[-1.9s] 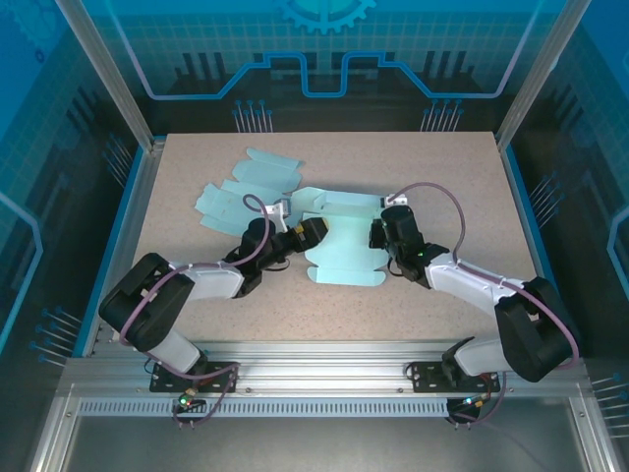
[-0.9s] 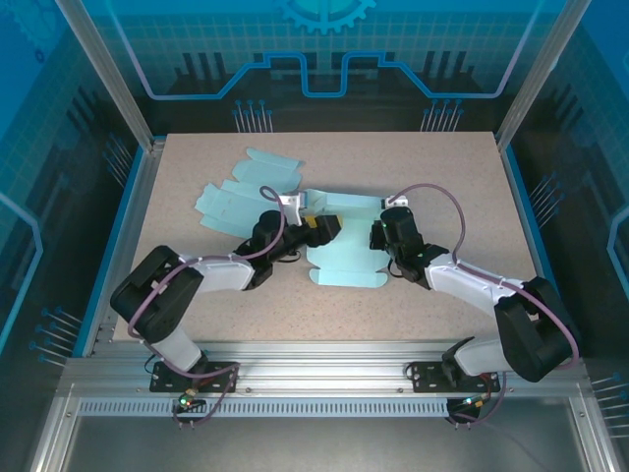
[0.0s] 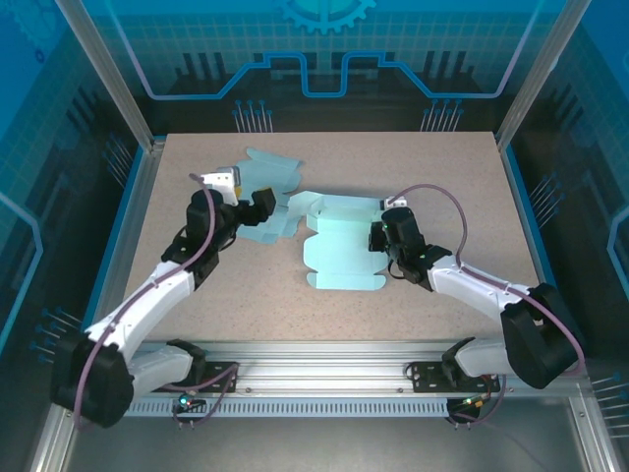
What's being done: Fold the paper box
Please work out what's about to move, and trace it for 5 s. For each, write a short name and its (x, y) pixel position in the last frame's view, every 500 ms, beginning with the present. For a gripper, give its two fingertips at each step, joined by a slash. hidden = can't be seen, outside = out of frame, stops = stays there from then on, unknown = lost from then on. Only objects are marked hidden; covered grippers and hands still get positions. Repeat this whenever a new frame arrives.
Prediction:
light blue paper box: (344, 239) (341, 243) (339, 243) (342, 246) (344, 249) (345, 252) (348, 255) (350, 258) (348, 259) (342, 258) (337, 256)
robot's left gripper: (240, 190)/(269, 189) (259, 193)/(278, 192) (282, 200)/(294, 199) (296, 207)/(305, 206) (303, 217)/(312, 217) (307, 230)/(317, 233) (307, 233)/(317, 238) (305, 241)/(317, 248) (314, 253)/(325, 264) (315, 257)/(324, 267) (293, 234)/(307, 249)
robot's right gripper: (377, 224)/(379, 224) (373, 226)/(374, 226) (370, 227)/(371, 227) (369, 228)/(371, 227) (370, 230)/(371, 230) (370, 234)/(371, 233) (369, 236)/(371, 236) (367, 237)/(368, 237) stops

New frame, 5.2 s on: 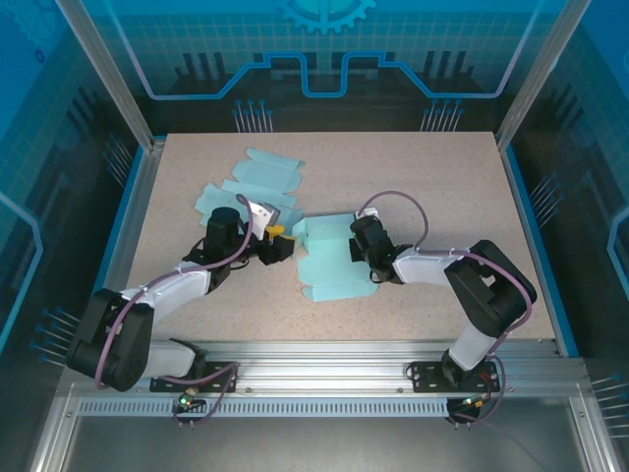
light blue paper box: (335, 256) (335, 256) (335, 256) (335, 255) (331, 251) (327, 245) (332, 246) (338, 254) (340, 256) (341, 252) (339, 249)
robot's left gripper: (284, 230)/(296, 240) (271, 231)/(284, 234) (289, 237)/(303, 242) (301, 240)/(314, 247) (303, 230)/(314, 235) (305, 223)/(306, 223) (305, 223)/(307, 223) (306, 242)/(308, 242) stops
robot's right gripper: (362, 237)/(363, 237) (362, 237)/(363, 237) (361, 237)/(362, 236) (361, 236)/(362, 236) (361, 237)/(362, 236) (359, 233)/(360, 232) (362, 224)/(363, 224) (364, 237)/(367, 237) (365, 244)/(370, 242) (363, 241)/(369, 238) (361, 235)/(364, 234)

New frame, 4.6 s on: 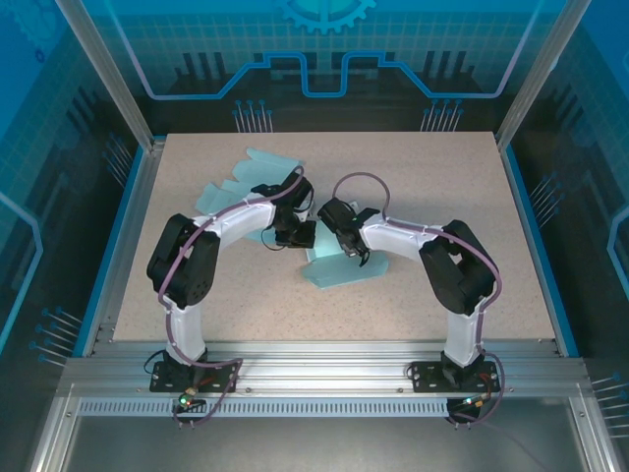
light blue paper box: (341, 252) (339, 248) (336, 245) (330, 247) (331, 254) (330, 258) (329, 262) (320, 267) (320, 267) (327, 268) (340, 269)
robot's left gripper: (307, 248)/(309, 248) (306, 246)/(308, 246) (303, 238)/(304, 238) (297, 237)/(301, 237) (286, 236)/(308, 232) (245, 225)/(268, 215) (221, 215)/(246, 204) (221, 218)/(247, 208) (231, 220)/(253, 212) (266, 266)/(280, 265) (293, 281)/(302, 281)
robot's right gripper: (363, 239)/(367, 238) (361, 235)/(364, 234) (360, 242)/(362, 241) (356, 246)/(358, 245) (356, 250)/(358, 249) (356, 251)/(358, 250) (351, 253)/(352, 252) (333, 250)/(337, 240) (313, 224)/(321, 208) (352, 210)/(381, 197) (391, 227)/(432, 224)

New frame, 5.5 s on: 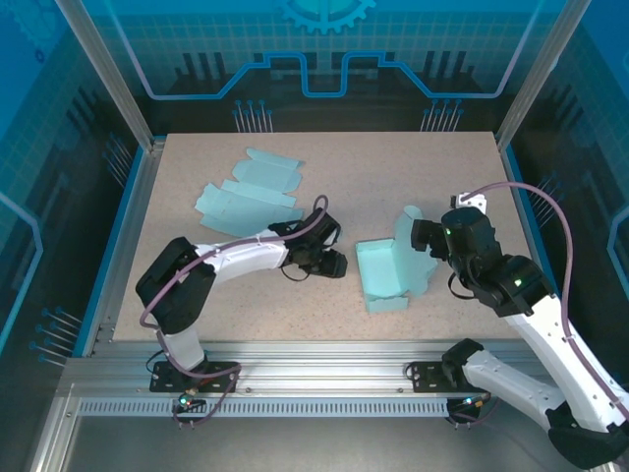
light blue paper box: (393, 265) (392, 265) (393, 258) (394, 242) (369, 227) (349, 221) (344, 221) stops
robot's left gripper: (327, 269)/(341, 271) (354, 226)/(370, 240) (361, 233)/(371, 246) (363, 239)/(365, 242) (329, 233)/(331, 234) (308, 241)/(312, 242) (308, 242)/(311, 243) (307, 242)/(311, 243) (307, 242)/(311, 243) (307, 241)/(310, 242) (301, 244)/(314, 245)
robot's right gripper: (424, 224)/(467, 229) (421, 231)/(464, 236) (419, 230)/(461, 236) (419, 229)/(461, 235) (404, 233)/(440, 241) (374, 245)/(397, 259) (364, 241)/(383, 255) (357, 233)/(373, 244) (355, 235)/(366, 241) (359, 240)/(365, 240) (365, 243)/(367, 242)

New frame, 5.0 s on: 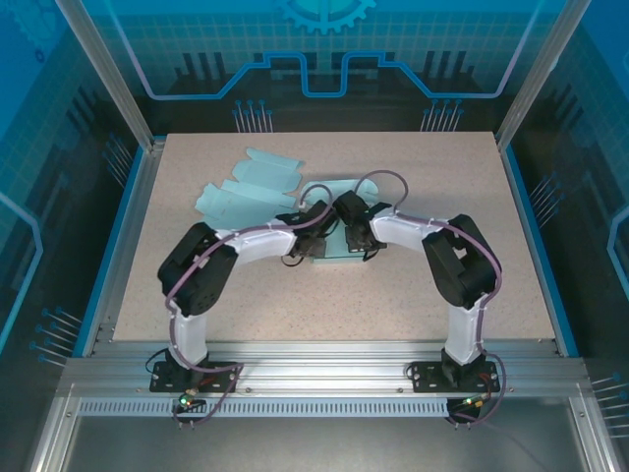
light blue paper box: (339, 221) (339, 220) (338, 220) (338, 224) (337, 225) (337, 225) (337, 224) (335, 222) (338, 215) (342, 206) (341, 202)
robot's left gripper: (302, 244)/(314, 245) (278, 232)/(309, 224) (242, 221)/(274, 208) (244, 224)/(276, 212) (251, 217)/(284, 212) (278, 206)/(301, 214) (287, 206)/(302, 212) (296, 205)/(302, 207) (311, 201)/(311, 201) (319, 193)/(319, 193) (318, 190)/(318, 190)
robot's right gripper: (365, 243)/(367, 242) (367, 241)/(370, 241) (366, 242)/(368, 241) (364, 249)/(375, 243) (353, 240)/(377, 230) (368, 215)/(395, 209) (361, 210)/(382, 203) (360, 205)/(370, 202) (367, 204)/(369, 203) (371, 194)/(371, 194) (366, 189)/(367, 189)

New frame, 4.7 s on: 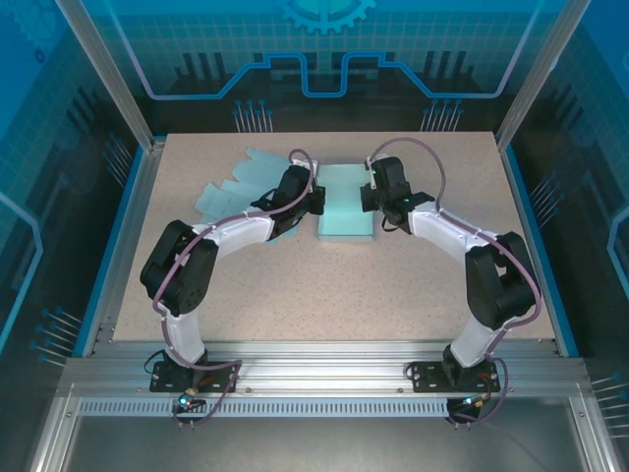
light blue paper box: (345, 203) (338, 202) (335, 207) (332, 211) (329, 217) (323, 221) (322, 226) (324, 227) (328, 225) (330, 225) (333, 223)
robot's left gripper: (319, 192)/(319, 192) (317, 191)/(317, 191) (315, 194)/(316, 194) (312, 207)/(312, 207) (306, 226)/(315, 227) (295, 234)/(326, 237) (284, 210)/(313, 211) (321, 221)/(330, 221) (327, 226)/(334, 226) (326, 222)/(340, 222) (301, 209)/(318, 210)
robot's right gripper: (370, 189)/(371, 189) (365, 191)/(365, 191) (362, 192)/(362, 192) (357, 200)/(357, 200) (355, 223)/(355, 223) (349, 226)/(350, 226) (351, 228)/(351, 228) (350, 236)/(360, 234) (351, 238)/(385, 230) (358, 216)/(392, 212) (354, 220)/(371, 219)

